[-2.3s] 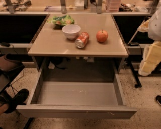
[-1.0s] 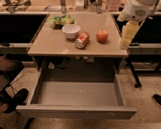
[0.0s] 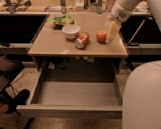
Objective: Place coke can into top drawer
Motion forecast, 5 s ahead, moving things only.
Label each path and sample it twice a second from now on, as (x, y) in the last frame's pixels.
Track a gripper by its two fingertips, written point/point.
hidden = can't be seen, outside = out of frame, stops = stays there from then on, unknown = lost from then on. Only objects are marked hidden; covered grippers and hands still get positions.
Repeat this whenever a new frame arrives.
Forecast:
red coke can: (82, 40) (82, 40) (82, 40) (81, 40) (80, 39) (81, 39) (81, 39) (81, 38) (82, 37) (83, 36) (87, 33)
robot gripper with yellow fingers: (108, 43)/(108, 20) (98, 41)/(99, 21) (87, 40)/(90, 22) (81, 39)/(84, 22) (82, 41)/(85, 24) (82, 44)/(84, 27) (80, 45)/(83, 29) (78, 44)/(81, 29) (77, 43)/(79, 31) (77, 42)/(79, 33) (80, 38)/(81, 30)

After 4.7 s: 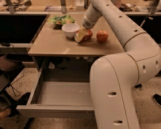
red coke can: (84, 36) (88, 31) (93, 27) (99, 24) (105, 22) (97, 39) (89, 57) (89, 67) (90, 73) (92, 79) (102, 86)
robot gripper with yellow fingers: (77, 41)/(78, 34) (81, 36)/(82, 28) (85, 31)/(86, 22) (89, 29)/(90, 19) (93, 27)/(94, 15) (84, 42)/(88, 31) (75, 58)/(81, 47) (75, 68)/(82, 58) (78, 76)/(85, 65) (81, 83)/(89, 73) (92, 90)/(100, 80)

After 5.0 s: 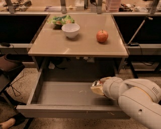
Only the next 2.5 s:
red coke can: (102, 86) (102, 88) (97, 86) (93, 83) (94, 82) (95, 81)
robot gripper with yellow fingers: (92, 90)/(100, 80) (92, 91)/(100, 83) (88, 89)/(96, 81) (84, 86)/(92, 78) (85, 85)/(93, 76) (86, 84)/(95, 75)

